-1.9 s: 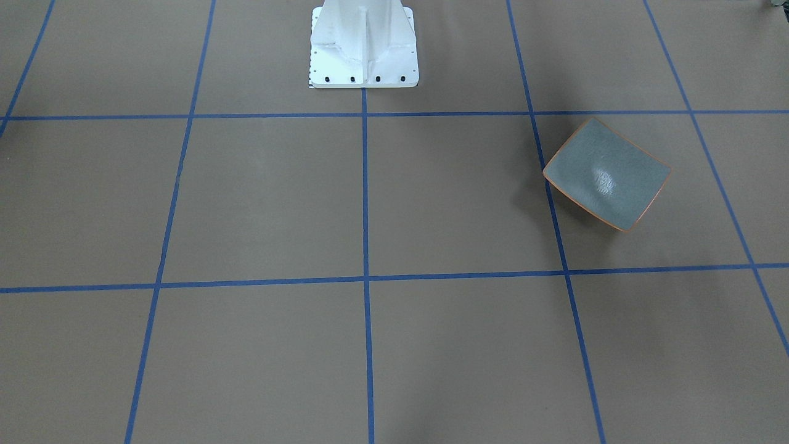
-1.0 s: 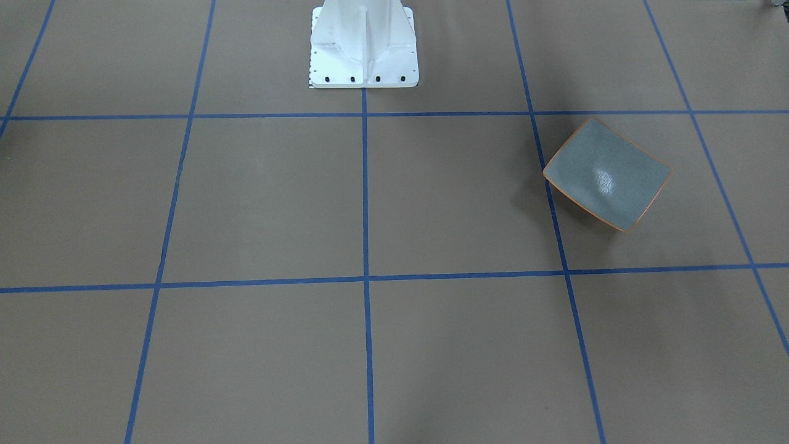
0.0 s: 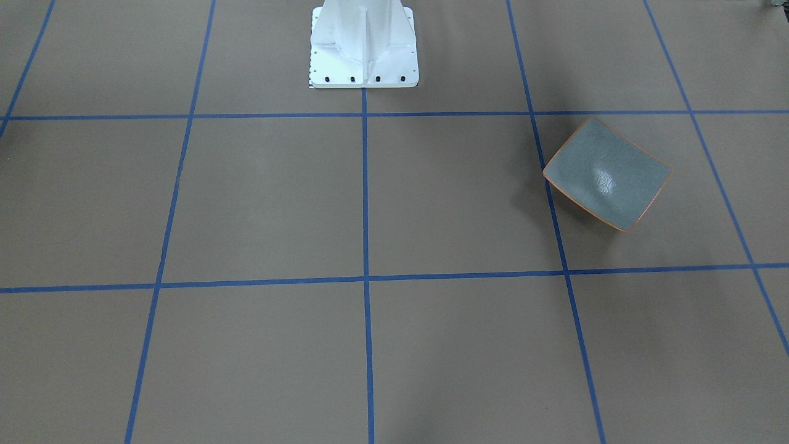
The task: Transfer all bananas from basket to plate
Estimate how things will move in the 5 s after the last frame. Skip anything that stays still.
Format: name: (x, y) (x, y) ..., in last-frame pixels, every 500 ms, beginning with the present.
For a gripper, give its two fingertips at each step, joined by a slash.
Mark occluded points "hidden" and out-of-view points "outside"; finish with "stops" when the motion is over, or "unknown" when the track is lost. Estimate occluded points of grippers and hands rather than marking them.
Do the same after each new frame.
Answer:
yellow banana: hidden hidden hidden hidden hidden hidden hidden hidden hidden (121, 205) (169, 185)
robot's left gripper: outside outside outside outside outside outside outside outside outside outside/(786, 182) (682, 211)/(642, 200)
robot's right gripper: outside outside outside outside outside outside outside outside outside (52, 244)/(26, 246) (208, 205)/(186, 210)

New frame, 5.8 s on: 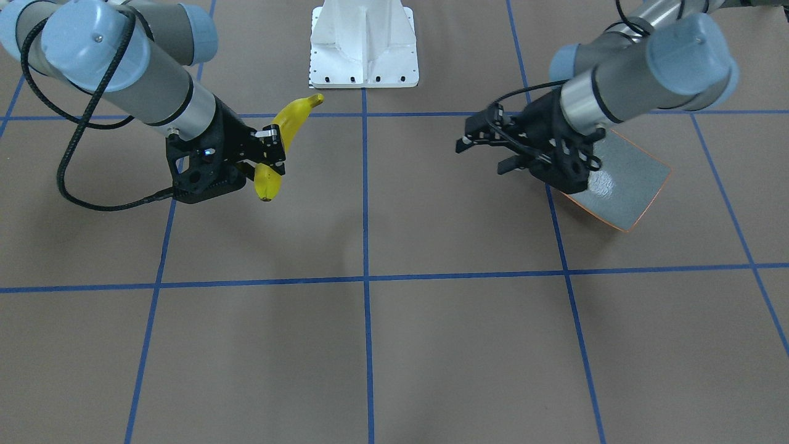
yellow banana: (280, 141) (291, 135) (303, 130) (308, 126) (307, 125) (307, 123) (306, 123) (306, 123) (306, 121) (307, 121) (310, 126)
robot's left gripper: (454, 156)/(414, 131) (397, 133)/(355, 100) (376, 127)/(334, 96) (359, 120)/(318, 90) (351, 121)/(309, 92) (338, 120)/(295, 92) (330, 119)/(292, 95) (322, 117)/(296, 101) stops
robot's right gripper: (292, 165)/(271, 173) (311, 156)/(291, 165) (314, 153)/(294, 163) (316, 150)/(296, 161) (317, 141)/(297, 153) (313, 142)/(294, 154) (313, 142)/(293, 154) (313, 142)/(293, 154) (313, 143)/(293, 154) (326, 133)/(282, 155) (311, 140)/(265, 161)

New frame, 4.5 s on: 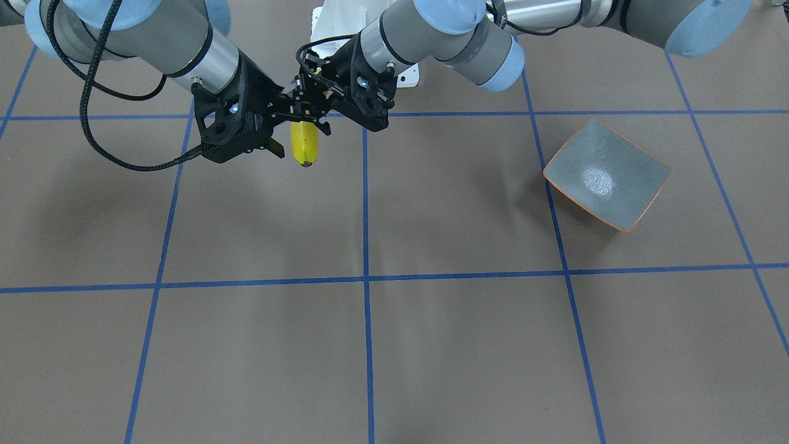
yellow banana: (307, 121) (311, 127) (349, 141) (446, 168) (526, 174) (581, 155) (597, 159) (601, 165) stops
robot's left gripper: (317, 112)/(299, 101) (320, 114)/(301, 103) (339, 136)/(320, 128) (443, 180)/(425, 177) (542, 156)/(523, 155) (594, 137)/(575, 138) (604, 150)/(585, 151) (611, 157)/(592, 158) (650, 159)/(606, 160) (697, 162)/(647, 163) (697, 164)/(647, 164)
robot's right gripper: (326, 133)/(281, 155) (310, 140)/(263, 162) (245, 160)/(198, 176) (170, 192)/(122, 205) (131, 223)/(80, 232) (116, 231)/(64, 238) (114, 232)/(62, 239) (112, 233)/(60, 240) (98, 237)/(45, 244) (5, 236)/outside outside

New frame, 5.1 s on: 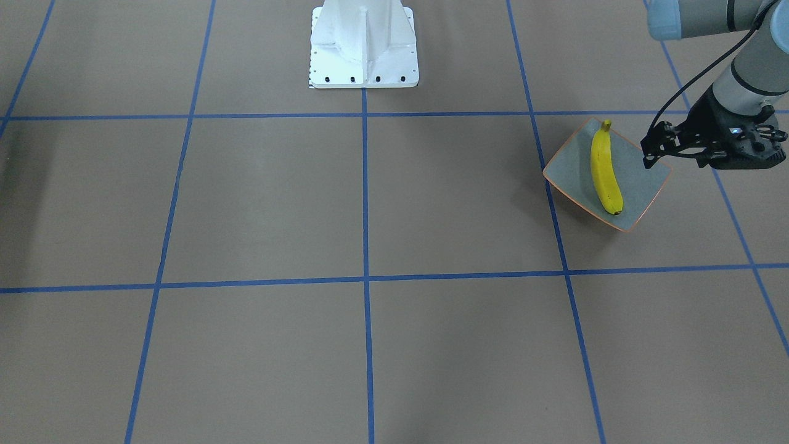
robot's left gripper: (697, 164)/(647, 165) (695, 166)/(645, 167) (693, 170)/(643, 170) (690, 176)/(640, 176) (684, 176)/(635, 175) (681, 177)/(632, 175) (676, 179)/(626, 176) (669, 180)/(619, 177) (657, 182)/(607, 179) (650, 182)/(601, 179) (649, 182)/(600, 179)

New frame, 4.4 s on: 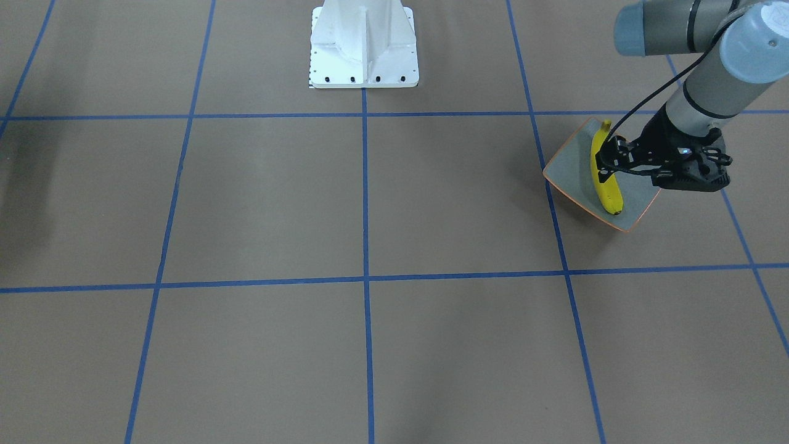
curved greenish-yellow banana: hidden hidden hidden hidden hidden hidden hidden (275, 190) (298, 175) (319, 161) (324, 159)
robot's left gripper: (651, 182)/(602, 179) (649, 182)/(600, 179) (649, 182)/(600, 179) (647, 183)/(598, 180) (644, 187)/(595, 185) (608, 200)/(560, 199) (537, 197)/(496, 194) (478, 175)/(441, 166) (430, 158)/(393, 145) (386, 152)/(347, 139) (367, 152)/(328, 141)
robot's right gripper: outside outside outside outside outside outside (111, 282)/(85, 279) (231, 254)/(210, 249) (293, 214)/(275, 209) (311, 203)/(293, 198) (315, 199)/(296, 196)

